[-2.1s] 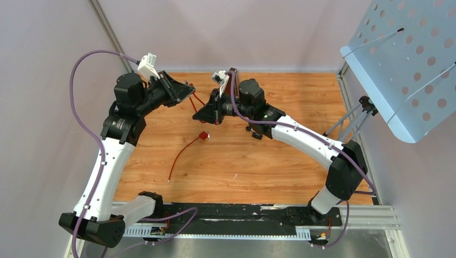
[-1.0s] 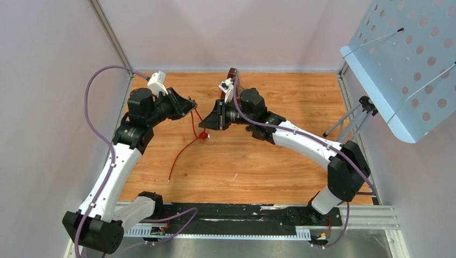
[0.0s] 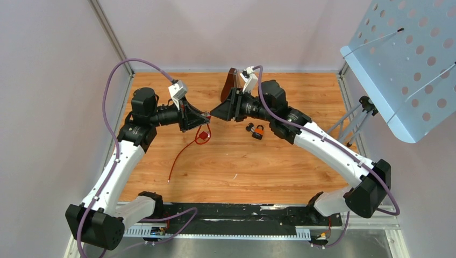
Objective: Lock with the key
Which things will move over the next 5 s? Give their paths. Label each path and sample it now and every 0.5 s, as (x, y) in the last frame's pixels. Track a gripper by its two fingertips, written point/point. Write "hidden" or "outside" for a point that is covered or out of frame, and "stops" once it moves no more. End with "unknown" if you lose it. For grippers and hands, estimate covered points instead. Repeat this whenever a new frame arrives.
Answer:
red cable lock with closed loop: (204, 130) (202, 132) (202, 134) (203, 141) (203, 150) (201, 153) (200, 149) (200, 146) (200, 148) (200, 152) (200, 156)
small silver keys: (207, 114) (205, 118) (204, 121) (206, 126) (207, 133) (207, 137) (207, 133) (207, 129) (206, 128) (206, 132) (207, 136)
robot's left gripper: (208, 117)/(209, 119) (207, 119)/(208, 122) (206, 119)/(207, 121) (209, 128)/(209, 130) (210, 139)/(210, 142) (209, 144)/(208, 146) (209, 136)/(209, 139) (209, 132)/(209, 134) (209, 132)/(209, 134) (209, 134)/(209, 136) (209, 143)/(209, 145)
robot's right gripper: (211, 113)/(217, 112) (203, 113)/(207, 111) (203, 114)/(205, 114) (206, 122)/(206, 121) (208, 134)/(208, 133) (209, 140)/(208, 138) (214, 127)/(215, 116) (208, 127)/(212, 122) (207, 127)/(208, 126) (207, 129)/(207, 129) (210, 140)/(210, 139)

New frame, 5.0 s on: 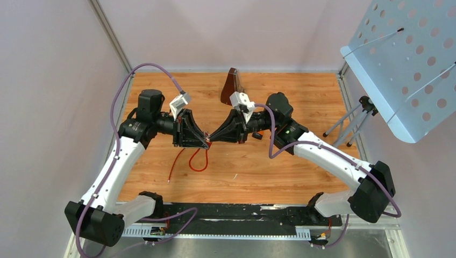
red cable lock with closed loop: (200, 156) (201, 151) (202, 147) (202, 147) (202, 148) (202, 148) (203, 149) (204, 151) stops
robot's left gripper: (209, 143)/(208, 145) (210, 136)/(209, 138) (210, 134)/(210, 136) (210, 134)/(210, 136) (210, 134)/(210, 136) (210, 134)/(210, 136) (212, 137)/(212, 139) stops
robot's right gripper: (210, 140)/(209, 139) (210, 139)/(212, 127) (210, 130)/(213, 127) (209, 129)/(210, 128) (207, 129)/(207, 128) (209, 126)/(210, 126) (212, 126)/(212, 125) (215, 120)/(220, 120) (215, 124)/(222, 132) (216, 130)/(222, 143) (212, 130)/(216, 141)

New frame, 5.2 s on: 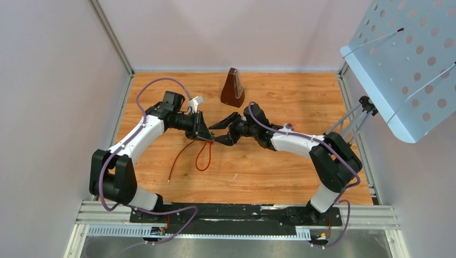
red cable lock with closed loop: (204, 155) (204, 154) (205, 156) (207, 157) (210, 156) (212, 162) (212, 172) stops
small silver keys: (212, 133) (212, 133) (214, 134) (217, 135) (221, 135) (225, 143) (228, 154) stops
robot's left gripper: (212, 140)/(214, 140) (213, 140)/(214, 139) (213, 141)/(214, 141) (216, 144)/(217, 144) (220, 146)/(221, 147) (226, 146)/(227, 148) (225, 162)/(226, 163) (228, 155)/(228, 155) (226, 159)/(227, 159) stops
robot's right gripper: (210, 128)/(213, 138) (209, 129)/(209, 131) (212, 128)/(212, 129) (216, 128)/(216, 128) (220, 130)/(220, 130) (228, 123)/(228, 123) (243, 91)/(244, 91) (234, 136)/(238, 134) (229, 151)/(229, 148) (225, 153)/(225, 152) (227, 151)/(227, 151)

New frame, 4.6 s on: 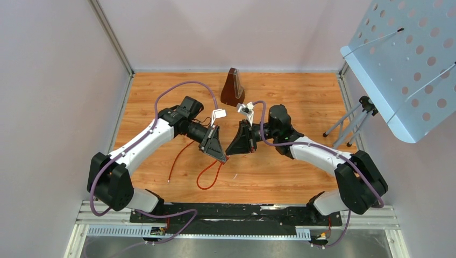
red cable lock with closed loop: (210, 173) (212, 172) (214, 170) (215, 168) (215, 170) (216, 169) (223, 156) (225, 154) (225, 154) (221, 163) (218, 165)
small silver keys: (228, 155) (229, 153) (231, 152) (232, 150) (231, 151) (231, 149) (233, 135) (232, 131) (231, 130) (232, 125) (236, 126)
robot's left gripper: (225, 160)/(226, 160) (226, 160)/(227, 160) (229, 159)/(229, 160) (229, 158)/(229, 159) (224, 167)/(225, 168) (228, 157)/(230, 157) (231, 140)/(233, 139) (233, 139)/(234, 138) (234, 139)/(234, 138) (231, 144)/(232, 143) (227, 159)/(227, 159)
robot's right gripper: (225, 153)/(225, 153) (229, 150)/(229, 149) (232, 147)/(232, 147) (233, 143)/(233, 143) (246, 118)/(247, 118) (241, 128)/(245, 131) (233, 133)/(237, 143) (230, 127)/(232, 134) (230, 127)/(230, 128) (229, 130)/(229, 130) (231, 118)/(231, 118)

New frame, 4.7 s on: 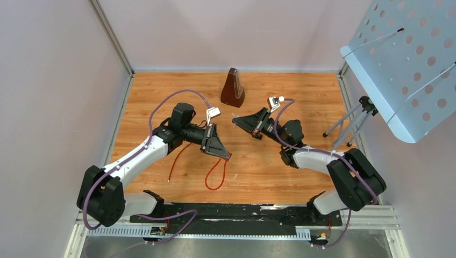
red cable lock with closed loop: (217, 172) (219, 159) (223, 152) (227, 145) (229, 141) stops
red cable lock with loose-ended cable: (186, 152) (186, 152) (186, 152) (186, 152) (186, 152) (186, 152) (186, 152) (183, 150) (189, 147) (190, 132) (190, 136)
small silver keys: (234, 122) (238, 129) (236, 136) (231, 142) (228, 146) stops
robot's left gripper: (228, 156)/(229, 156) (227, 148)/(228, 148) (229, 130)/(231, 130) (229, 130)/(234, 127) (214, 125)/(227, 122) (172, 114)/(190, 109) (152, 128)/(174, 122) (154, 129)/(176, 123) (154, 126)/(176, 120) (178, 115)/(197, 111) (193, 106)/(206, 101)
robot's right gripper: (232, 120)/(232, 120) (235, 123)/(236, 123) (237, 145)/(237, 145) (227, 142)/(228, 142) (227, 143)/(235, 144) (209, 136)/(220, 134) (204, 141)/(212, 136) (201, 137)/(205, 134) (209, 137)/(214, 134) (207, 117)/(211, 113) (205, 114)/(208, 110)

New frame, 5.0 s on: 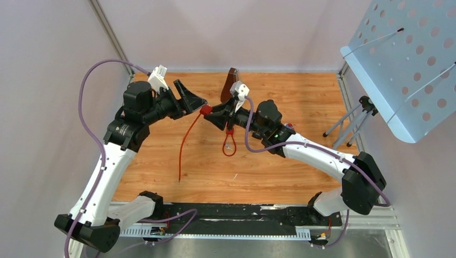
red cable lock with loose-ended cable: (190, 136) (194, 144) (194, 147) (196, 152) (197, 155) (197, 156) (195, 148) (190, 125) (188, 100) (186, 92) (187, 94)
robot's left gripper: (194, 106)/(206, 100) (202, 111)/(210, 106) (207, 117)/(210, 114) (205, 119)/(207, 116) (206, 123)/(208, 120) (205, 124)/(207, 120) (206, 122)/(206, 122) (193, 98)/(194, 97) (182, 71)/(183, 71) (176, 65)/(178, 65) (182, 70)/(183, 70)
robot's right gripper: (205, 115)/(208, 111) (205, 121)/(208, 116) (204, 121)/(206, 116) (203, 126)/(205, 120) (203, 130)/(204, 124) (202, 129)/(203, 123) (202, 130)/(202, 123) (208, 115)/(217, 113) (209, 112)/(212, 125) (197, 121)/(200, 135) (198, 119)/(199, 128)

